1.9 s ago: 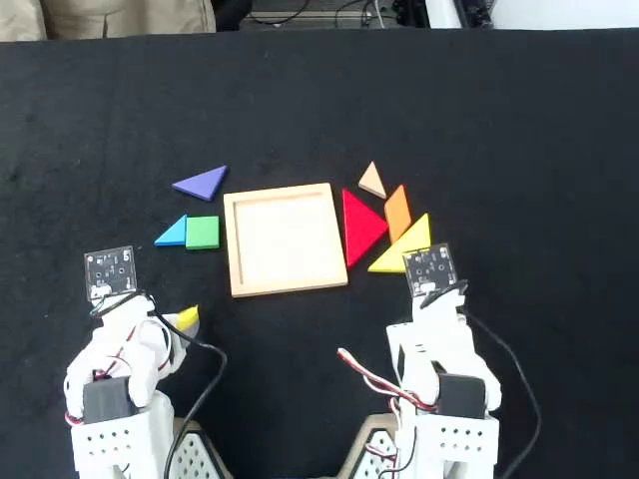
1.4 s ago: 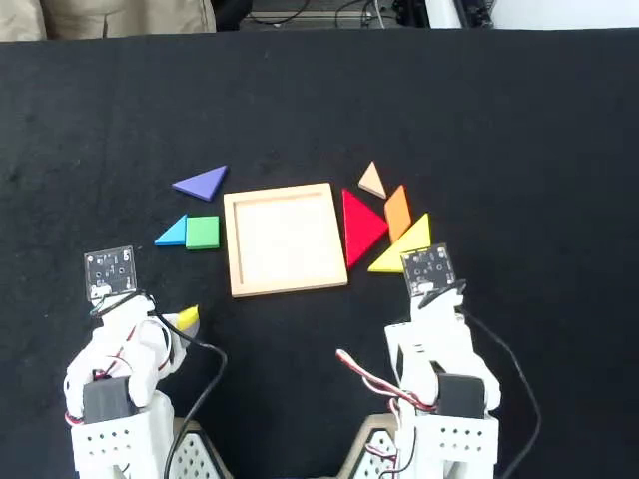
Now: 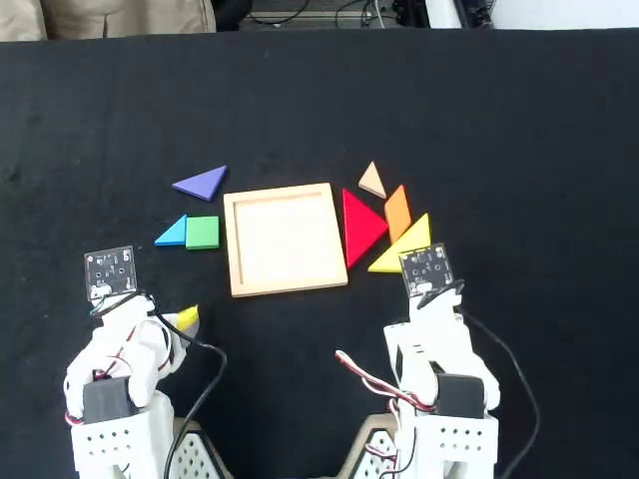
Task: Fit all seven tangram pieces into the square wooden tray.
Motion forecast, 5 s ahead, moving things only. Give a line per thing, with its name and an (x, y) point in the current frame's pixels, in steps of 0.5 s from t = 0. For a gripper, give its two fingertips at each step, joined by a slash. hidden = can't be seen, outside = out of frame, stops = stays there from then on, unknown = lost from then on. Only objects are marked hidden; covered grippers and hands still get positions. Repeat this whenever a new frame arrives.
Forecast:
large red triangle: (360, 228) (360, 228) (360, 228) (360, 228) (360, 228) (360, 228) (361, 227) (366, 225) (373, 223) (373, 216) (373, 207)
left gripper: (197, 306)/(130, 320) (187, 265)/(121, 278) (186, 238)/(121, 250) (207, 222)/(142, 232) (217, 208)/(155, 230) (229, 202)/(161, 228) (217, 196)/(151, 226) stops
right gripper: (420, 311)/(429, 309) (421, 297)/(430, 295) (423, 282)/(433, 280) (438, 250)/(453, 248) (405, 202)/(428, 199) (356, 217)/(382, 208) (352, 223)/(379, 214) (357, 221)/(383, 213) (367, 218)/(392, 211) (371, 213)/(393, 207) (371, 205)/(391, 199)

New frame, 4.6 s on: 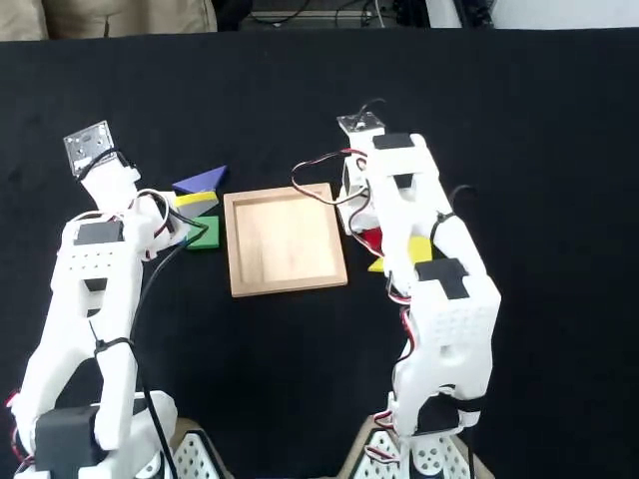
large red triangle: (373, 215) (373, 205) (373, 200) (377, 200) (377, 201) (377, 190) (343, 200) (308, 211) (280, 224) (278, 247) (284, 255)
left gripper: (217, 196)/(151, 226) (217, 196)/(151, 226) (217, 196)/(151, 226) (217, 196)/(151, 226) (217, 196)/(151, 226) (217, 196)/(151, 226) (208, 193)/(144, 225) (199, 191)/(136, 225) (192, 189)/(131, 225) stops
right gripper: (371, 213)/(393, 207) (371, 203)/(390, 197) (375, 199)/(391, 194) (385, 199)/(398, 195) (385, 197)/(398, 193) (385, 186)/(398, 182) (350, 203)/(361, 196) (315, 221)/(324, 209) (286, 239)/(293, 225) (284, 262)/(289, 248) (298, 261)/(306, 248)

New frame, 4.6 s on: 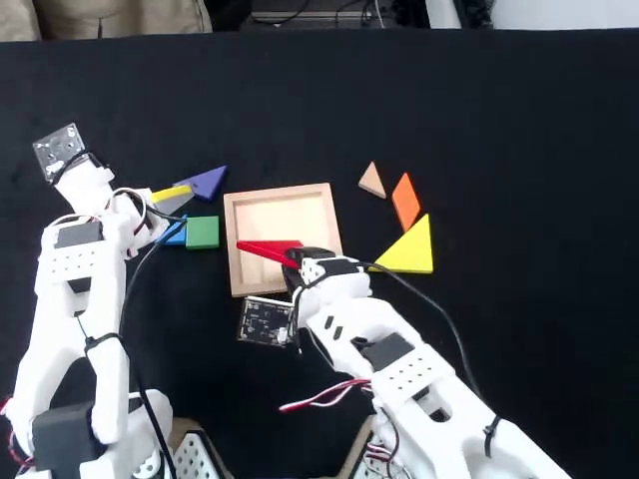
large red triangle: (278, 251) (286, 256) (294, 261) (300, 264) (300, 264) (298, 260) (295, 252) stops
right gripper: (284, 266)/(289, 252) (302, 260)/(310, 247) (320, 253)/(332, 241) (327, 254)/(341, 242) (318, 261)/(332, 249) (311, 257)/(324, 245) (306, 248)/(319, 236) (297, 238)/(310, 227) (286, 228)/(298, 217) (285, 246)/(296, 234) (285, 264)/(295, 252)

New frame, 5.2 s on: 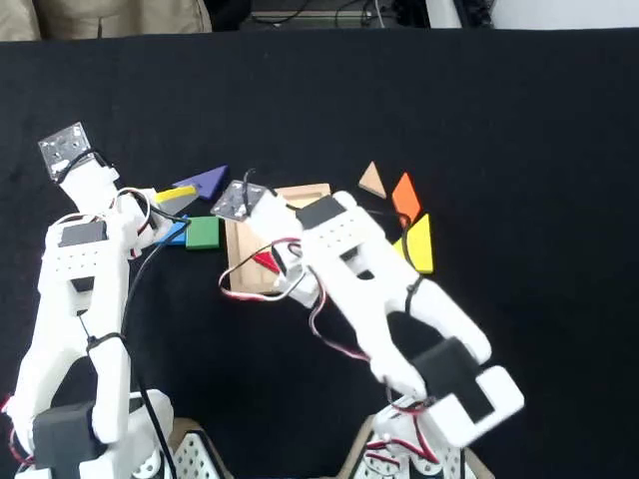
large red triangle: (297, 250) (296, 249) (296, 247) (296, 243) (294, 234) (286, 243) (285, 247) (285, 249) (300, 270) (306, 276) (307, 276)
square wooden tray: (286, 239) (284, 236) (283, 234) (283, 234) (283, 234) (283, 234) (283, 236) (283, 237) (290, 248) (295, 253) (296, 253)
right gripper: (289, 264)/(299, 252) (299, 254)/(310, 243) (307, 246)/(319, 235) (307, 238)/(319, 227) (302, 221)/(314, 211) (285, 231)/(296, 220) (281, 237)/(292, 226) (271, 237)/(282, 227) (276, 256)/(287, 245) (315, 204)/(327, 195) (320, 202)/(327, 192)

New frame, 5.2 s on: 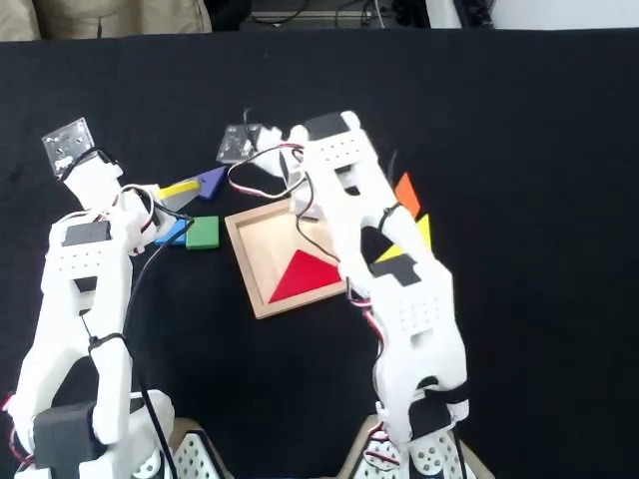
large red triangle: (307, 276) (309, 274) (306, 277) (294, 281) (299, 276) (306, 281) (313, 285) stops
square wooden tray: (296, 253) (297, 252) (296, 254) (293, 255) (299, 250) (304, 255) (309, 260) stops
right gripper: (318, 209)/(323, 197) (319, 210)/(323, 198) (326, 207)/(330, 195) (337, 210)/(341, 198) (347, 206)/(351, 194) (340, 206)/(344, 194) (333, 205)/(337, 193) (388, 197)/(394, 185) (423, 254)/(432, 243) (417, 252)/(434, 246) (407, 244)/(432, 244)

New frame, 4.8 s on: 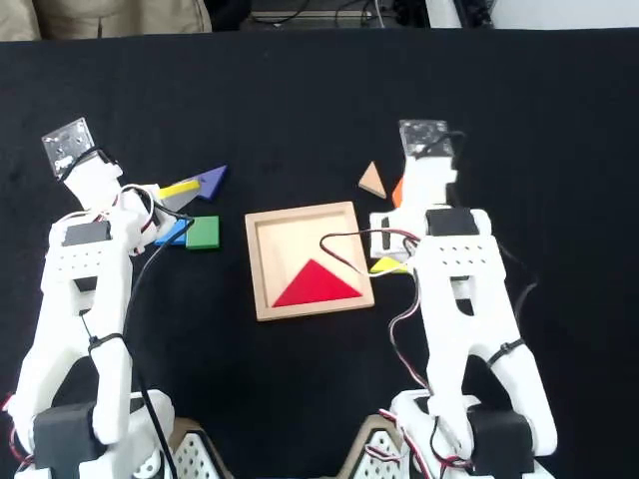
large yellow triangle: (410, 251) (410, 251) (410, 253) (408, 265) (408, 285) (411, 303) stops
right gripper: (407, 242)/(429, 239) (407, 247)/(435, 250) (409, 245)/(437, 250) (409, 247)/(436, 249) (409, 253)/(433, 249) (411, 271)/(433, 260) (412, 286)/(441, 280) (412, 291)/(444, 288) (410, 295)/(444, 293) (405, 299)/(440, 297) (400, 300)/(434, 298)

